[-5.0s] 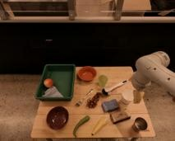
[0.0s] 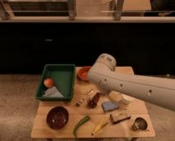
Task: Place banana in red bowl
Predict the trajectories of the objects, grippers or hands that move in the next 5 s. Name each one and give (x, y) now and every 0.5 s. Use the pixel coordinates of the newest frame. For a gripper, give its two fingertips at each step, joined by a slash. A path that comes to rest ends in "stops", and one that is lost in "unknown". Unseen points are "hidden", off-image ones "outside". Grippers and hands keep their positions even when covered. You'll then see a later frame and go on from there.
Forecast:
robot gripper: (114, 101)/(121, 99) (110, 100)/(118, 99) (110, 108)/(110, 99) (112, 122)/(95, 100) (111, 124)/(95, 104) (112, 128)/(100, 108) (111, 131)/(95, 110) (108, 132)/(94, 115) (106, 131)/(95, 118) (104, 130)/(96, 121) (102, 129)/(97, 123)

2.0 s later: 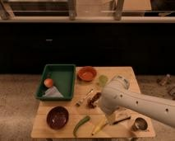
yellow banana: (100, 126) (100, 126) (100, 126) (100, 126) (100, 126) (99, 125) (99, 125) (99, 120) (98, 115) (97, 110) (96, 105)
robot gripper: (111, 124)/(95, 104) (112, 128)/(100, 108) (111, 131)/(95, 110) (108, 132)/(94, 115) (106, 131)/(95, 118) (104, 130)/(96, 121) (102, 129)/(97, 123) (101, 124)/(96, 118) (100, 119)/(96, 113) (100, 114)/(95, 108) (99, 108)/(95, 103)

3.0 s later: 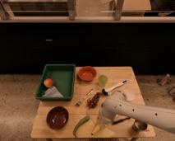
yellow banana: (99, 125) (99, 120) (98, 115) (97, 110) (96, 105) (96, 100) (95, 95) (94, 90) (93, 85) (93, 80) (92, 75)
robot gripper: (102, 129)/(97, 123) (101, 124)/(96, 118) (100, 119)/(96, 113) (100, 114)/(95, 108) (99, 108)/(95, 103) (98, 103)/(94, 98) (97, 98)/(94, 93) (97, 93)/(93, 88) (96, 87)/(92, 83) (95, 82)/(92, 78) (94, 77)/(91, 73)

